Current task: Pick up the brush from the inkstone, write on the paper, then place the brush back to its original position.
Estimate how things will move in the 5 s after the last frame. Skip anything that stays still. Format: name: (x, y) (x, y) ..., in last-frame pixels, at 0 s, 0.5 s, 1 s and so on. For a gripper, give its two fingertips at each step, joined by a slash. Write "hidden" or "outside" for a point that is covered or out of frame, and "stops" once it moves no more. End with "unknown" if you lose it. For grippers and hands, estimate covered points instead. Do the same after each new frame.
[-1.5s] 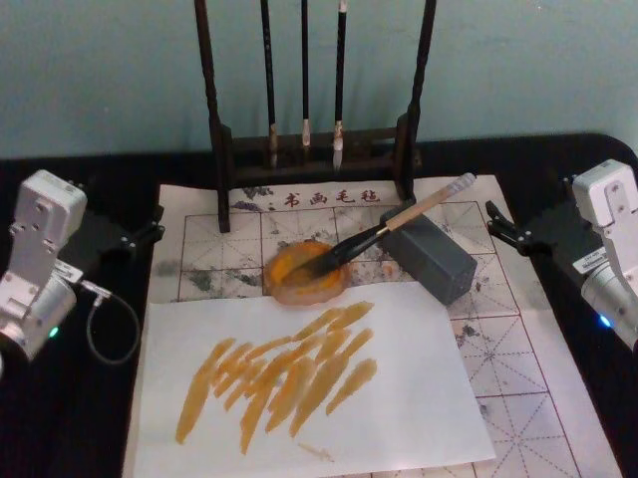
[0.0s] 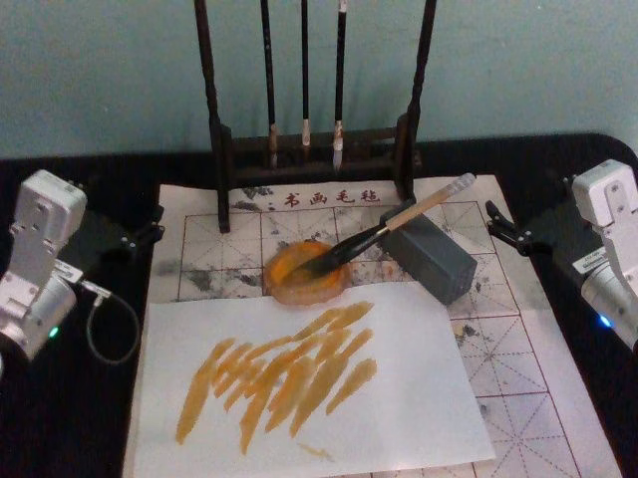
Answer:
robot's right gripper: (491, 203)/(549, 171) (492, 199)/(551, 168) (493, 197)/(549, 178) (471, 196)/(511, 198) (468, 177)/(493, 195) (455, 177)/(473, 199) (442, 175)/(459, 198) (439, 170)/(455, 193) (435, 169)/(450, 193) stops

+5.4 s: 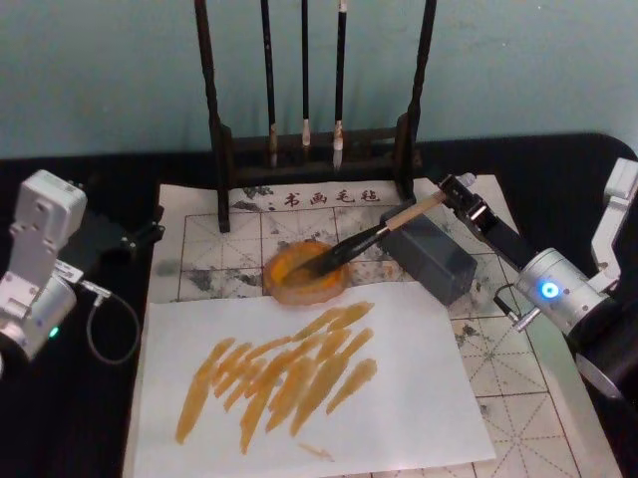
large calligraphy brush with wooden handle: (377, 232) (377, 232) (377, 232) (378, 231) (381, 229) (386, 226) (392, 222) (397, 228) (402, 233) (406, 241) (412, 256)
robot's right gripper: (434, 168)/(449, 192) (436, 172)/(445, 187) (441, 179)/(444, 184) (441, 179)/(444, 184) (445, 174)/(447, 179) (449, 164)/(451, 169) (461, 163)/(463, 167) (473, 174)/(475, 177) (473, 175)/(475, 178) (471, 176)/(473, 179) (475, 188)/(477, 190)

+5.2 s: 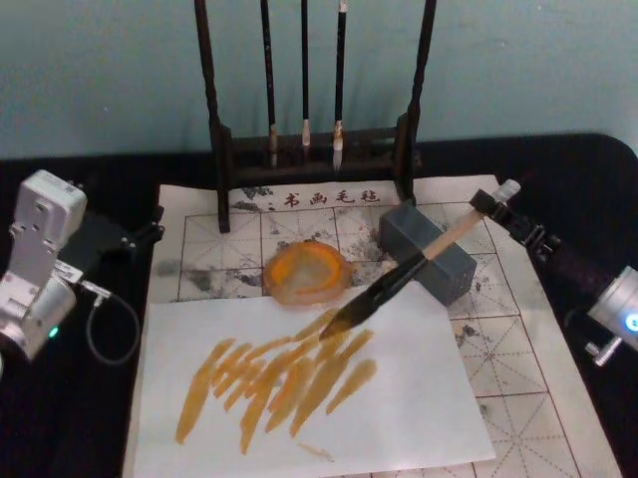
large calligraphy brush with wooden handle: (417, 263) (435, 274) (444, 275) (447, 275) (452, 273) (460, 269) (465, 266) (466, 264) (467, 261) (469, 255) (467, 250)
robot's right gripper: (479, 194)/(482, 196) (493, 203)/(496, 204) (498, 204)/(502, 204) (496, 207)/(501, 206) (503, 204)/(507, 203) (512, 200)/(517, 199) (518, 199)/(522, 198) (518, 199)/(523, 198) (523, 192)/(527, 192) (526, 188)/(530, 188) (527, 182)/(530, 182)

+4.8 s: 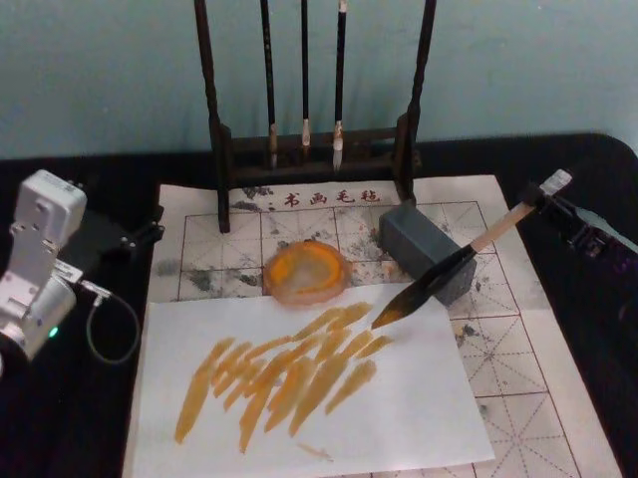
large calligraphy brush with wooden handle: (469, 252) (465, 248) (452, 242) (434, 237) (413, 233) (391, 226) (376, 217) (375, 223) (377, 227) (379, 231) (377, 236)
robot's right gripper: (527, 186)/(531, 186) (524, 181)/(528, 181) (514, 177)/(518, 177) (495, 168)/(498, 168) (477, 166)/(480, 166) (451, 157)/(455, 157) (439, 155)/(443, 157) (436, 164)/(440, 166) (438, 168)/(442, 171) (440, 175)/(444, 179) (437, 182)/(441, 186)

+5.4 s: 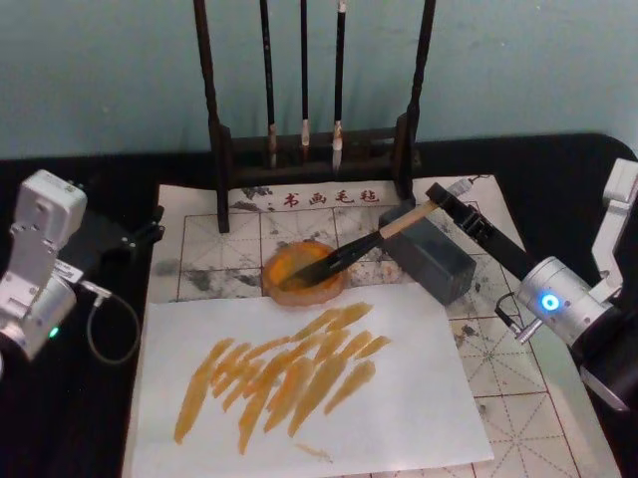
robot's right gripper: (435, 188)/(439, 192) (438, 192)/(442, 196) (439, 194)/(443, 199) (439, 194)/(443, 198) (434, 189)/(445, 202) (431, 184)/(449, 207) (438, 181)/(457, 203) (463, 200)/(497, 206) (494, 223)/(544, 215) (493, 234)/(546, 221) (493, 234)/(546, 222)

